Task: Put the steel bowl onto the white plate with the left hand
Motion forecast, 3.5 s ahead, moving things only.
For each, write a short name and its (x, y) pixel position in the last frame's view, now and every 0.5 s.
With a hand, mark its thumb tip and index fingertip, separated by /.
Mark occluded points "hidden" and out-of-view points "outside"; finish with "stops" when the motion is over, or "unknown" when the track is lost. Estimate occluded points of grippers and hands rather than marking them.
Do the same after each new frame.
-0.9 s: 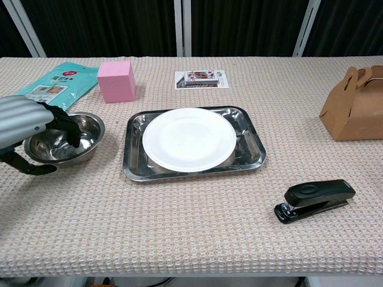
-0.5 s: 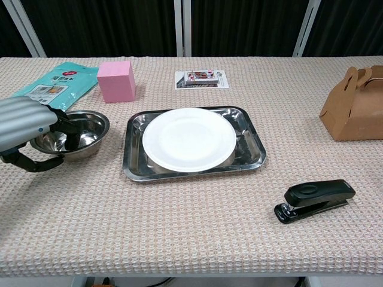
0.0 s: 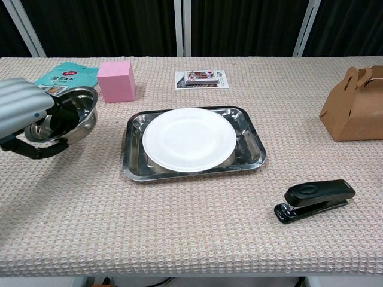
steel bowl: (62, 116) (118, 93) (173, 109) (185, 121) (201, 130) (199, 128) stops
left robot hand: (67, 144)/(57, 133) (119, 123)/(110, 112) (168, 139)/(160, 128) (180, 150)/(170, 139) (180, 149)/(190, 144) (162, 132)/(183, 120) (19, 105)/(38, 75) outside

